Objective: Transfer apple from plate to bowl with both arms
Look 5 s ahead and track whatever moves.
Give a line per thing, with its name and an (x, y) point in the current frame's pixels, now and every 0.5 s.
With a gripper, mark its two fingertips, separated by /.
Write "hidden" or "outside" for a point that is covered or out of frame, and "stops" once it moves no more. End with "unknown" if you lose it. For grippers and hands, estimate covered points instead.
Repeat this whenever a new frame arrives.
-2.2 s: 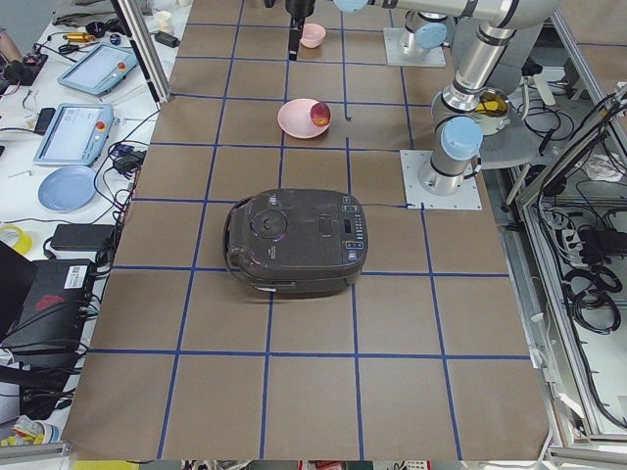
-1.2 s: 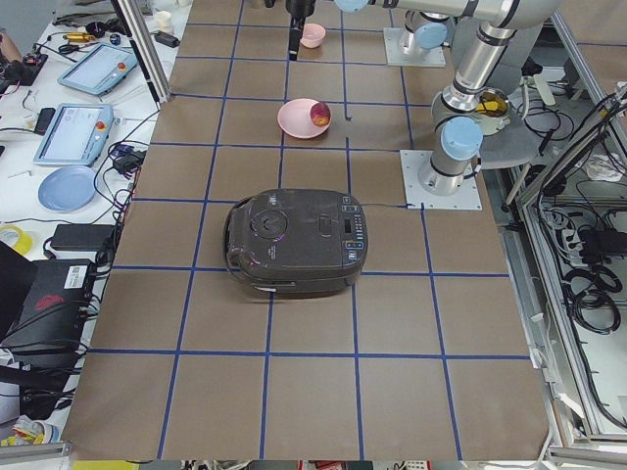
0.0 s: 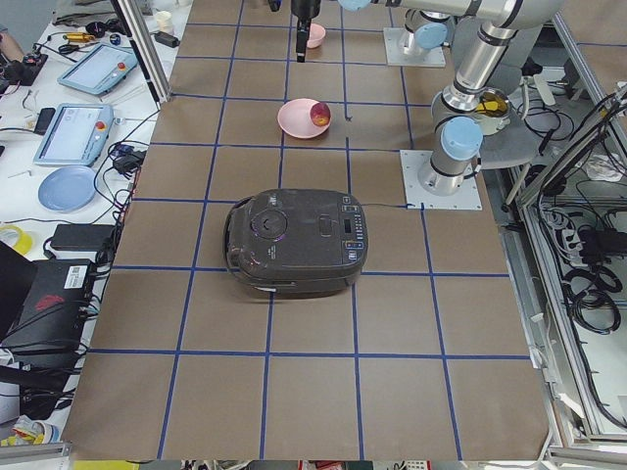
red apple: (320, 114) (320, 114) (320, 114) (320, 114) (320, 114) (320, 114) (320, 113) (318, 113) (312, 106) (303, 94) (297, 86)
robot's left gripper: (301, 65)/(303, 47) (303, 66)/(306, 47) (305, 68)/(307, 49) (305, 72)/(305, 54) (308, 88)/(303, 71) (316, 115)/(310, 98) (322, 123)/(318, 106) (322, 123)/(319, 110) (310, 111)/(307, 99) (301, 97)/(297, 84) (299, 92)/(294, 79)
robot's right gripper: outside outside outside outside outside (295, 0)/outside (291, 3)/outside (301, 20)/(300, 9) (311, 33)/(310, 22) (314, 42)/(313, 33) (313, 41)/(313, 39)

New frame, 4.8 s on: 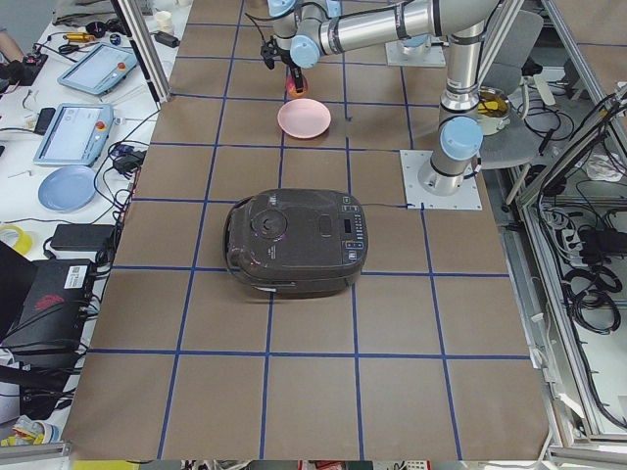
red apple: (297, 86) (297, 86) (297, 86) (297, 85) (303, 77) (307, 72) stops
robot's left gripper: (299, 92)/(294, 79) (299, 92)/(294, 80) (300, 93)/(294, 81) (303, 93)/(296, 81) (309, 85)/(300, 74) (314, 77)/(304, 67) (314, 73)/(303, 63) (316, 76)/(303, 64) (307, 70)/(293, 55) (309, 41)/(299, 21) (309, 35)/(308, 14)
robot's right gripper: (314, 41)/(313, 36) (311, 43)/(311, 43) (313, 61)/(314, 61) (317, 71)/(317, 70) (308, 70)/(308, 66) (290, 34)/(294, 25) (290, 1)/outside outside outside stops

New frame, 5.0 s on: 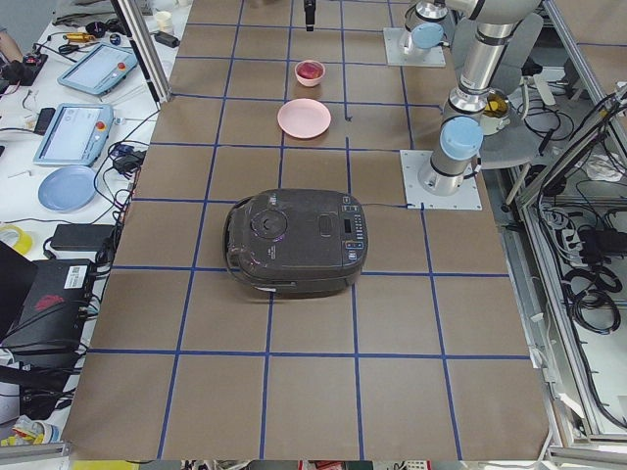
robot's left gripper: (310, 34)/(309, 13) (293, 51)/(298, 31) (288, 59)/(294, 41) stops

